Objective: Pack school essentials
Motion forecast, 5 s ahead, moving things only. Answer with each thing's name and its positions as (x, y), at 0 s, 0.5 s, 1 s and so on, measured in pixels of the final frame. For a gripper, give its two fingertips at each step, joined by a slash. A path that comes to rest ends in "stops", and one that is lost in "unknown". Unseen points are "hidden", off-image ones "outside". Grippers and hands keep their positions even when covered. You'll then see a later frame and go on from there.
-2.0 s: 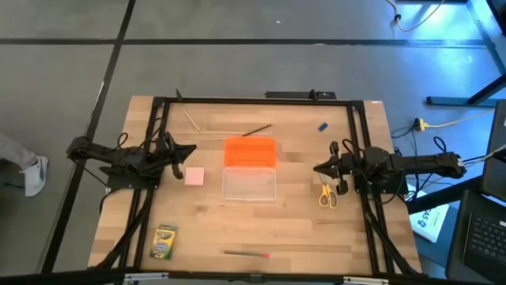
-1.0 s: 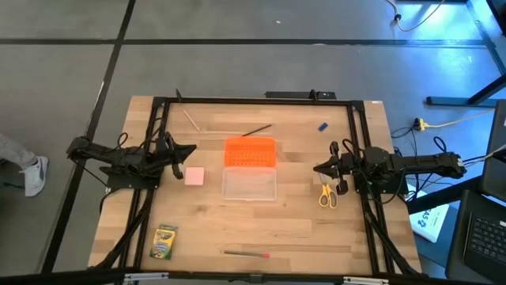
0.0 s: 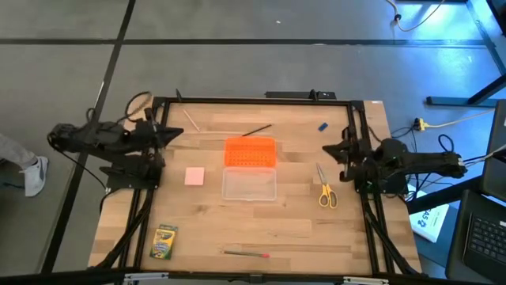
robot's left gripper: (185, 131)/(185, 131) (181, 148)/(181, 148) (173, 165)/(173, 165) (172, 165)/(172, 165) (172, 165)/(172, 165) (176, 165)/(176, 165) (178, 162)/(179, 166) (177, 155)/(182, 172) (180, 161)/(187, 179) (191, 166)/(195, 185) (194, 165)/(195, 184)
robot's right gripper: (323, 146)/(323, 145) (319, 137)/(319, 136) (309, 151)/(309, 150) (307, 157)/(307, 156) stops

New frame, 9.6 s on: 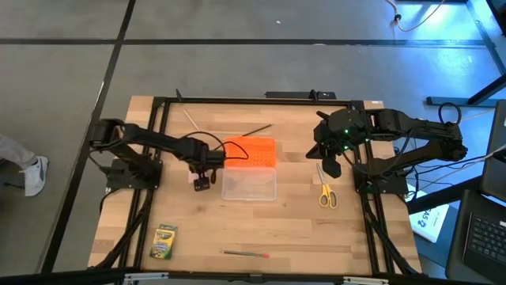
pink sticky note pad: (198, 175) (195, 174) hidden hidden (232, 180) hidden hidden (236, 183) stops
robot's left gripper: (200, 165)/(203, 180) (199, 163)/(203, 179) (219, 160)/(223, 177) (236, 168)/(238, 185) (237, 172)/(239, 188) (238, 173)/(239, 190) (237, 174)/(238, 190) (237, 173)/(237, 190) (236, 172)/(238, 191) (223, 166)/(228, 185) (178, 181)/(193, 195)
robot's right gripper: (306, 157)/(306, 156) (306, 157)/(306, 156) (306, 157)/(306, 156) (304, 156)/(304, 155) (302, 147)/(302, 146) stops

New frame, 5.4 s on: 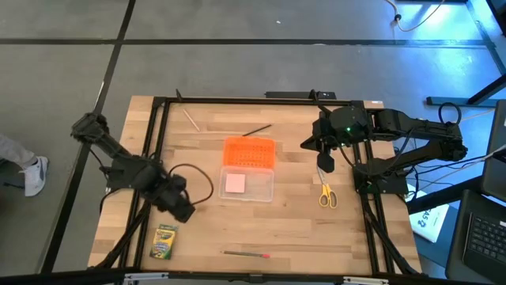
robot's left gripper: (165, 208)/(183, 218) (153, 225)/(172, 237) (157, 234)/(174, 247) (152, 240)/(171, 250) (153, 241)/(173, 250) (155, 242)/(174, 252) (154, 242)/(174, 251) (152, 238)/(172, 246) (152, 238)/(172, 247) (155, 241)/(174, 249) (157, 241)/(176, 250)

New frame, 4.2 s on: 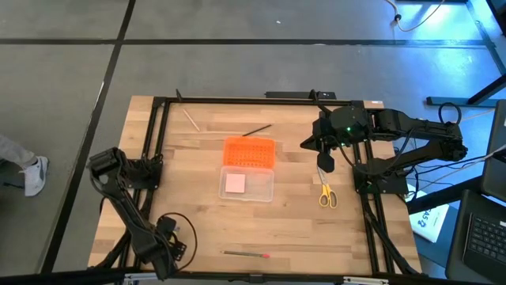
yellow and green crayon box: (166, 241) (167, 241) (168, 241) (170, 241) (172, 240) (175, 234) (184, 217) (199, 196) (218, 184) (235, 182) (237, 183)
robot's left gripper: (153, 239)/(172, 247) (157, 241)/(176, 250) (157, 241)/(176, 250) (158, 239)/(176, 248) (162, 238)/(177, 245) (168, 231)/(181, 239) (171, 211)/(182, 224) (192, 187)/(193, 204) (224, 172)/(222, 189) (238, 171)/(235, 188) (237, 174)/(234, 189)

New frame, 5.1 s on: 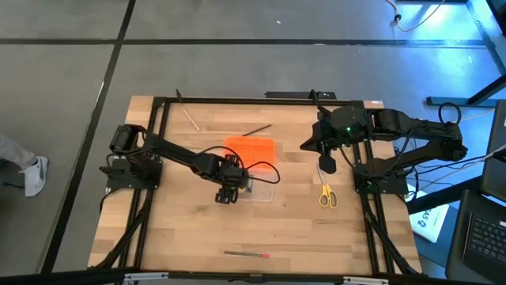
robot's left gripper: (237, 174)/(233, 189) (237, 172)/(233, 188) (237, 172)/(234, 187) (238, 171)/(234, 190) (239, 167)/(237, 187) (231, 168)/(232, 190) (213, 165)/(219, 187) (209, 164)/(216, 186) stops
robot's right gripper: (300, 148)/(300, 147) (300, 148)/(300, 147) (300, 148)/(300, 147) (300, 148)/(300, 147) (300, 148)/(300, 147) (300, 148)/(300, 147) (299, 148)/(299, 147) (309, 172)/(309, 172) (322, 196)/(322, 196) (318, 212)/(321, 208) (317, 206)/(322, 200)

